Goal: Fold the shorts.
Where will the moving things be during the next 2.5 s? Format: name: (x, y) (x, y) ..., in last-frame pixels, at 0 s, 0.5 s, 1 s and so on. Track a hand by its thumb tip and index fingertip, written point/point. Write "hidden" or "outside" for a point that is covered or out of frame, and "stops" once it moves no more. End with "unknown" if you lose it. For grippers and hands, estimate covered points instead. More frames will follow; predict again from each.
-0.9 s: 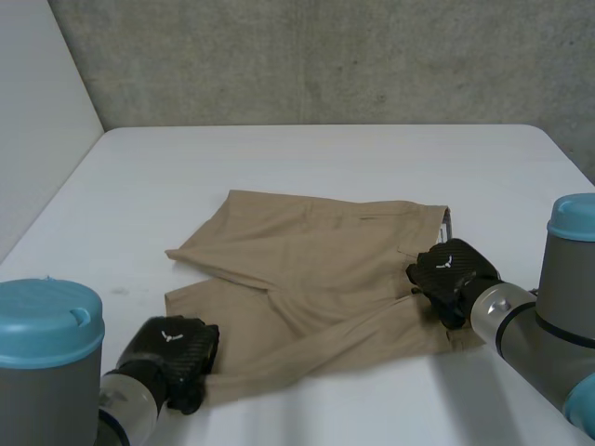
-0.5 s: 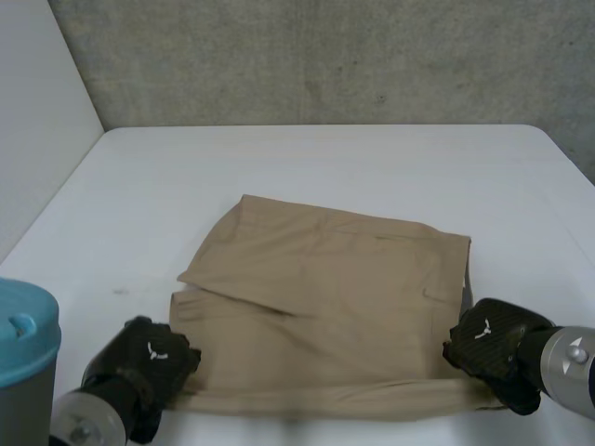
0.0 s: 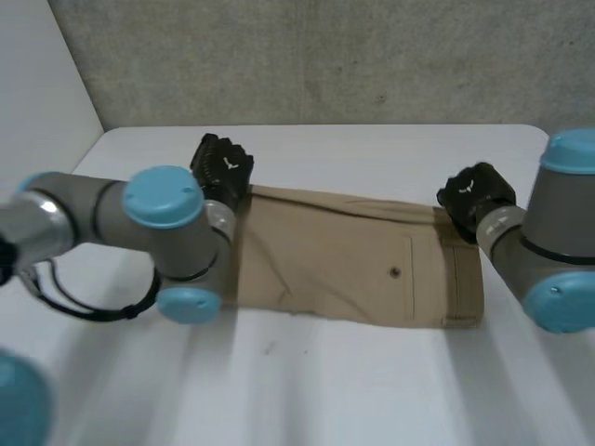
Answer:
tan shorts: (353, 257) (360, 260) (368, 262) (355, 256) (328, 253) (327, 267)
left black robot hand: (245, 192)/(250, 166) (233, 234)/(240, 183) (221, 275)/(231, 201) (210, 289)/(220, 199) (226, 249)/(237, 156) (260, 213)/(274, 118)
right black robot hand: (453, 216)/(441, 199) (471, 234)/(458, 214) (489, 252)/(475, 229) (406, 271)/(393, 250) (308, 258)/(291, 212) (371, 216)/(348, 129)

